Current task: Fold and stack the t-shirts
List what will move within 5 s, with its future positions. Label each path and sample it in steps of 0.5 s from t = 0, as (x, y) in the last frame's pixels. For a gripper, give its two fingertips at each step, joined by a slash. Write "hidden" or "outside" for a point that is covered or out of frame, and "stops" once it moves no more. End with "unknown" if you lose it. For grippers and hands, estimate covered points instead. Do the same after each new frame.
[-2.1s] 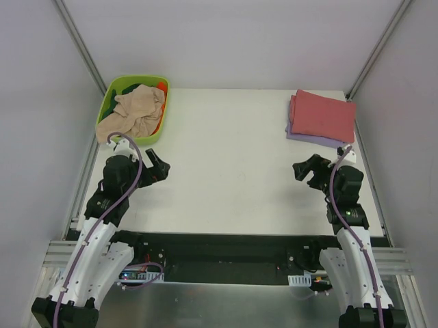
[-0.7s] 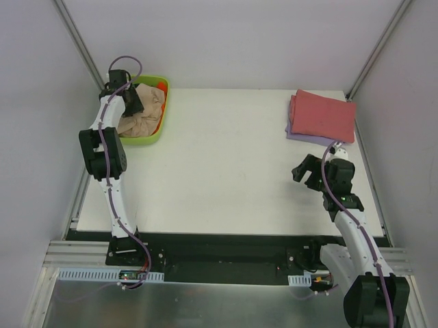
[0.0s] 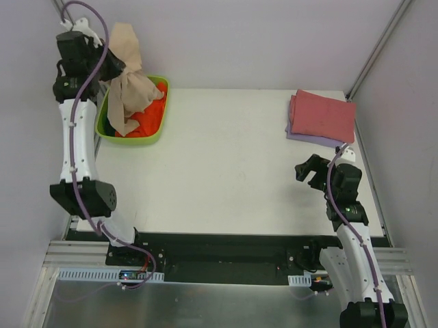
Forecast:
beige t-shirt: (129, 85) (173, 94) (222, 130) (225, 150) (223, 151) (223, 151) (227, 152) (242, 154) (246, 159) stops
robot's left gripper: (123, 64)/(124, 63) (184, 57)/(185, 57) (214, 83)/(215, 83) (162, 112)/(186, 103) (125, 165)/(146, 149) (118, 173)/(135, 155) (119, 174)/(136, 155) (139, 171)/(156, 154) (173, 133)/(193, 123) (177, 132)/(194, 126) (182, 137)/(191, 135)
robot's right gripper: (297, 166)/(317, 172) (297, 166)/(317, 172) (296, 167)/(316, 174) (270, 179)/(291, 178) (199, 201)/(215, 186) (196, 215)/(207, 202) (217, 198)/(217, 198) (299, 180)/(299, 180) (312, 184)/(312, 184) stops

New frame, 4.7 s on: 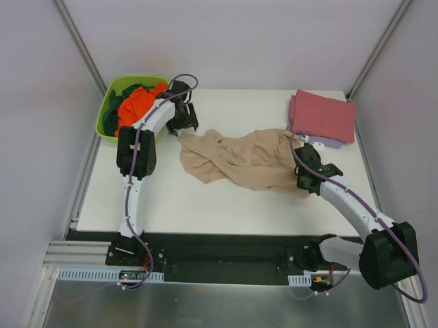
beige t-shirt: (246, 159) (246, 159) (240, 154) (232, 138) (230, 134) (225, 155) (224, 180) (225, 195) (225, 195) (225, 191) (225, 187)
robot's left gripper: (178, 134)/(194, 130) (185, 139)/(187, 138) (183, 134)/(184, 134) (159, 86)/(160, 86) (76, 66)/(77, 66) (82, 37)/(83, 37) (177, 82)/(184, 82) (177, 99)/(199, 99) (180, 145)/(201, 142) (180, 151)/(200, 147) (181, 142)/(200, 137)
robot's right gripper: (308, 184)/(308, 184) (308, 185)/(308, 185) (310, 180)/(310, 180) (336, 136)/(336, 136) (415, 103)/(415, 103) (408, 99)/(408, 99) (315, 117)/(319, 117) (301, 120)/(325, 119) (281, 162)/(304, 165) (283, 165)/(304, 170) (285, 159)/(306, 163)

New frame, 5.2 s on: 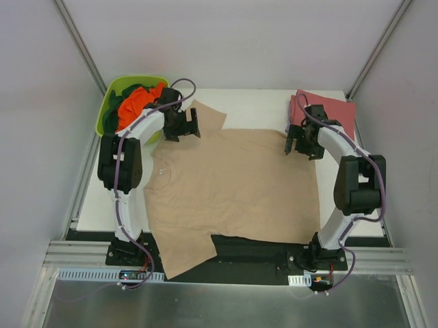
robot's left gripper: (180, 140)/(200, 135) (181, 117)/(202, 114) (184, 106)/(202, 101) (186, 119)/(204, 112) (182, 139)/(202, 135) (176, 115)/(197, 111) (177, 126)/(194, 124) (186, 123)/(186, 123) (188, 124)/(189, 124) stops
robot's right gripper: (288, 154)/(309, 158) (294, 151)/(317, 155) (295, 148)/(318, 152) (294, 153)/(317, 157) (293, 154)/(316, 158) (292, 158)/(314, 162) (292, 158)/(315, 162) (293, 150)/(315, 154) (295, 139)/(312, 143) (298, 137)/(311, 142) (304, 139)/(304, 139)

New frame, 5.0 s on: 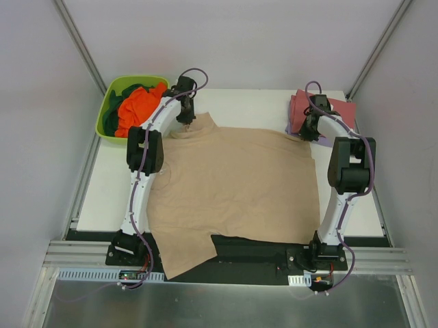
beige t-shirt: (226, 187) (225, 182) (225, 175) (226, 175) (226, 185) (226, 191) stops
robot's left gripper: (189, 123)/(190, 123) (190, 106)/(190, 106) (191, 92)/(192, 92) (193, 110)/(194, 110) (188, 135)/(189, 135) (183, 154)/(184, 155) (182, 163)/(182, 164) (169, 170)/(190, 170) (188, 151)/(209, 149) (200, 194)/(218, 197) (191, 162)/(212, 160)
robot's right gripper: (304, 139)/(305, 139) (304, 137)/(304, 137) (307, 124)/(307, 124) (305, 129)/(305, 129) (307, 144)/(307, 144) (313, 152)/(313, 152) (313, 159)/(313, 159) (305, 176)/(328, 185) (292, 165)/(312, 173) stops

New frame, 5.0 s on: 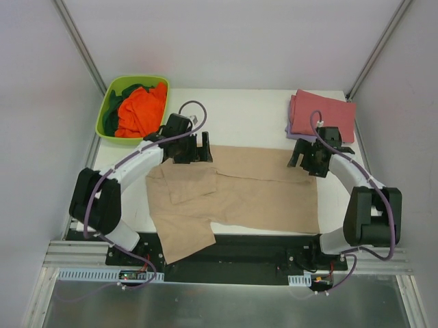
beige t-shirt: (227, 191) (228, 189) (231, 181) (231, 181) (231, 181) (231, 181) (232, 179) (235, 177) (236, 176) (237, 174) (237, 169)
robot's left gripper: (191, 161)/(212, 160) (185, 159)/(205, 155) (188, 150)/(208, 146) (183, 165)/(206, 164) (167, 241)/(188, 239) (176, 245)/(183, 244) (190, 234)/(191, 234) (196, 213)/(197, 213) (196, 204)/(197, 204) (194, 196)/(194, 196) (192, 169)/(192, 169)
robot's right gripper: (289, 165)/(309, 173) (293, 165)/(313, 172) (296, 158)/(317, 164) (304, 156)/(325, 164) (300, 162)/(321, 170) (300, 162)/(321, 171) (305, 178)/(327, 190) (304, 207)/(320, 224) (310, 213)/(314, 217) (309, 209)/(309, 209) (309, 187)/(309, 187)

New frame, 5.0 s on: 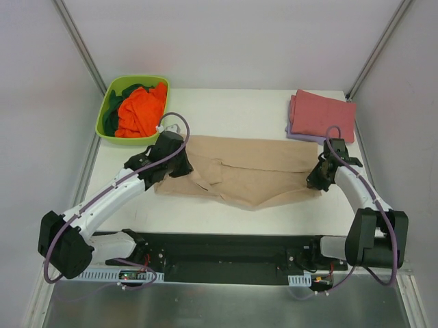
beige t-shirt: (237, 169) (237, 166) (238, 164) (238, 163) (238, 163) (238, 163) (238, 163) (238, 163) (245, 155) (239, 161) (237, 157)
robot's left gripper: (191, 168)/(192, 168) (188, 153)/(189, 153) (189, 147)/(189, 147) (178, 143)/(200, 137) (190, 167)/(211, 161) (196, 171)/(216, 164) (214, 125)/(233, 120) (200, 151)/(221, 147) (213, 139)/(231, 133) (237, 115)/(249, 106) (240, 109)/(250, 99)
robot's right gripper: (309, 186)/(309, 186) (310, 178)/(310, 178) (312, 173)/(312, 173) (308, 163)/(323, 173) (288, 163)/(306, 173) (286, 167)/(304, 176) (287, 167)/(306, 176) (282, 150)/(301, 157) (273, 155)/(291, 164) (224, 211)/(241, 209) (221, 193)/(239, 189)

